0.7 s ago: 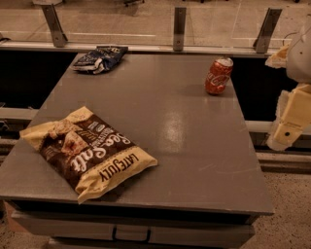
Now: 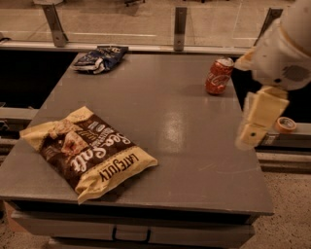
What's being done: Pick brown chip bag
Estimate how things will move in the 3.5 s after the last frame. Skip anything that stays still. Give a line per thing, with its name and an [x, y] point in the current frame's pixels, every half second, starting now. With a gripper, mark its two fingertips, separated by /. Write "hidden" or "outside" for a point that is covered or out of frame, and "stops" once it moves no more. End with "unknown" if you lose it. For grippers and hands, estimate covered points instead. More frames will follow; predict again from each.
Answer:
brown Late July chip bag: [88, 153] [88, 153] [88, 153] [88, 153] [87, 149] [86, 143] [80, 129] [73, 117]
robot gripper with yellow fingers: [242, 146]/[236, 66] [180, 167]/[175, 88] [117, 187]/[114, 111] [76, 200]/[74, 129] [75, 187]/[73, 139] [73, 159]/[71, 143] [64, 127]/[62, 122] [57, 109]/[54, 104]

